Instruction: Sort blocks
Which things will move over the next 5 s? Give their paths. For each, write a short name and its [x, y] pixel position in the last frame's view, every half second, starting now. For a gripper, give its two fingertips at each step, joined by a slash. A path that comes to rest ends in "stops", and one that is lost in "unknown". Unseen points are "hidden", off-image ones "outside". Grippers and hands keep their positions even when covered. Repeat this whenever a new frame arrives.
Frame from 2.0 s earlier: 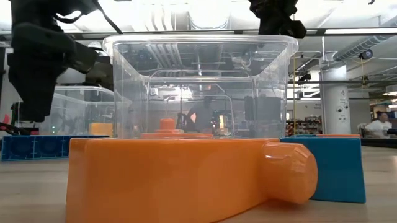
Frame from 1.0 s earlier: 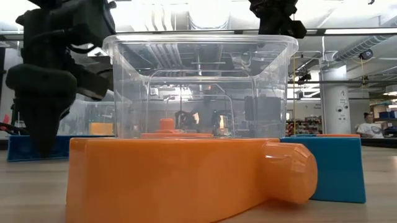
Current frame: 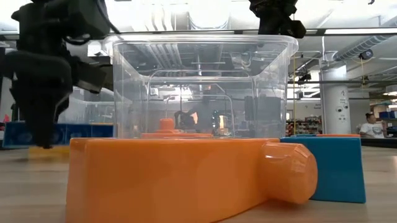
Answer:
long blue block: [60, 134] [78, 52] [107, 22] [132, 19] [158, 15] [181, 10] [188, 5] [232, 9] [290, 10] [383, 1] hidden
clear plastic bin: [200, 95] [213, 94] [218, 95] stops
orange studded block: [172, 136] [180, 134] [188, 136] stops
left gripper: [45, 148]/[50, 144] [57, 53]/[63, 50] [92, 27]/[102, 42] [121, 27]/[128, 37] [151, 27]/[154, 32] [171, 20]/[174, 27] [179, 15]/[181, 20] [177, 12]/[177, 18] [172, 8]/[171, 13] [159, 0]/[161, 2] [156, 2]/[155, 4]
right gripper: [261, 47]/[269, 48] [245, 37]/[251, 38] [233, 25]/[236, 28] [220, 20]/[226, 14] [206, 15]/[217, 0] [194, 19]/[203, 0] [190, 13]/[197, 0] [225, 11]/[231, 1] [253, 10]/[258, 1] outside outside

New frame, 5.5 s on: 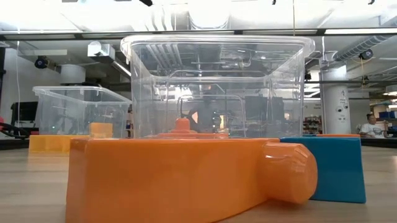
left gripper: [152, 3]/[150, 6] [151, 23]/[157, 20] [151, 58]/[165, 51] [154, 88]/[172, 82] [158, 106]/[175, 98] [161, 118]/[176, 108] [159, 125]/[174, 116] [155, 135]/[169, 129] [154, 140]/[165, 136] [153, 144]/[162, 140] [157, 122]/[165, 118]

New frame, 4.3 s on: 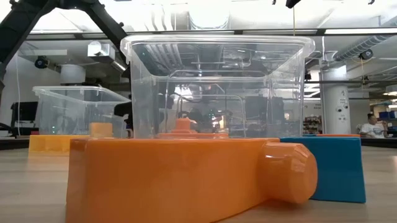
orange studded block: [188, 136] [188, 136] [188, 136] [188, 136] [188, 136] [188, 136] [185, 136] [179, 136] [174, 136] stops
orange curved block: hidden hidden [167, 97] [185, 23] [189, 21] [192, 19] [204, 40] [226, 96] [243, 141] stops
left gripper: [153, 144]/[163, 140] [155, 138]/[162, 135] [161, 98]/[170, 93] [184, 25]/[177, 21] [188, 21]/[181, 20] [192, 18]/[184, 19] [194, 17]/[188, 16] [194, 20]/[191, 10] [190, 22]/[191, 4] [172, 17]/[176, 5] [154, 13]/[161, 5]
right gripper: [290, 8]/[286, 4] [290, 8]/[286, 4] [290, 8]/[286, 4] [289, 8]/[285, 4] [286, 6]/[282, 3] [283, 4]/[279, 1] [280, 5]/[276, 2] [277, 12]/[274, 9] [276, 22]/[272, 19] [282, 48]/[275, 46] [289, 73]/[277, 73]

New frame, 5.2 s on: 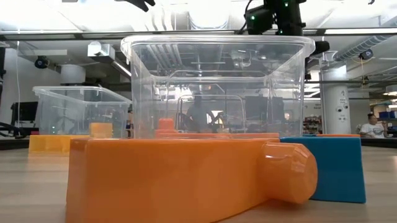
left gripper: [147, 11]/[154, 5] [140, 14]/[149, 10] [134, 16]/[143, 15] [133, 17]/[142, 15] [133, 17]/[142, 16] [133, 17]/[141, 16] [133, 18]/[141, 17] [133, 18]/[141, 18] [133, 18]/[141, 19] [132, 20]/[139, 21] [131, 21]/[138, 23]
right gripper: [292, 84]/[278, 84] [298, 98]/[280, 96] [304, 111]/[282, 108] [305, 125]/[281, 123] [304, 131]/[280, 129] [299, 129]/[277, 127] [287, 118]/[271, 117] [279, 116]/[268, 115] [284, 119]/[270, 118] [297, 127]/[273, 126] [303, 133]/[272, 132]

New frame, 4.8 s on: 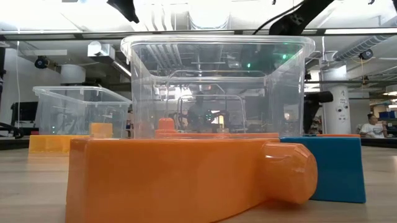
small teal block: [303, 141] [303, 141] [303, 141] [303, 141] [303, 141] [302, 141] [298, 141] [298, 94] [336, 17] hidden hidden
left gripper: [131, 21]/[138, 23] [130, 21]/[137, 23] [130, 22]/[137, 23] [131, 21]/[138, 23] [130, 22]/[138, 24] [131, 22]/[138, 24] [131, 22]/[139, 24] [135, 21]/[144, 21] [139, 20]/[148, 14] [144, 14]/[152, 1] [138, 11]/[146, 3]
right gripper: [306, 134]/[274, 133] [298, 132]/[269, 131] [293, 129]/[264, 128] [298, 132]/[267, 130] [300, 135]/[270, 134] [300, 143]/[274, 141] [295, 144]/[280, 142] [300, 90]/[285, 91] [338, 6]/[321, 7] outside outside

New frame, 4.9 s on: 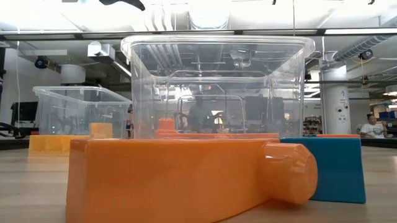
left gripper: [144, 10]/[151, 0] [112, 16]/[123, 16] [81, 22]/[94, 32] [52, 42]/[69, 56] [40, 102]/[62, 107] [51, 116]/[70, 120] [55, 120]/[74, 123] [54, 121]/[75, 124] [51, 122]/[74, 125] [48, 123]/[74, 127] [45, 125]/[74, 129]
right gripper: outside outside outside [299, 9]/[294, 0] [296, 13]/[284, 0] [295, 19]/[279, 1] [295, 21]/[277, 4] stops

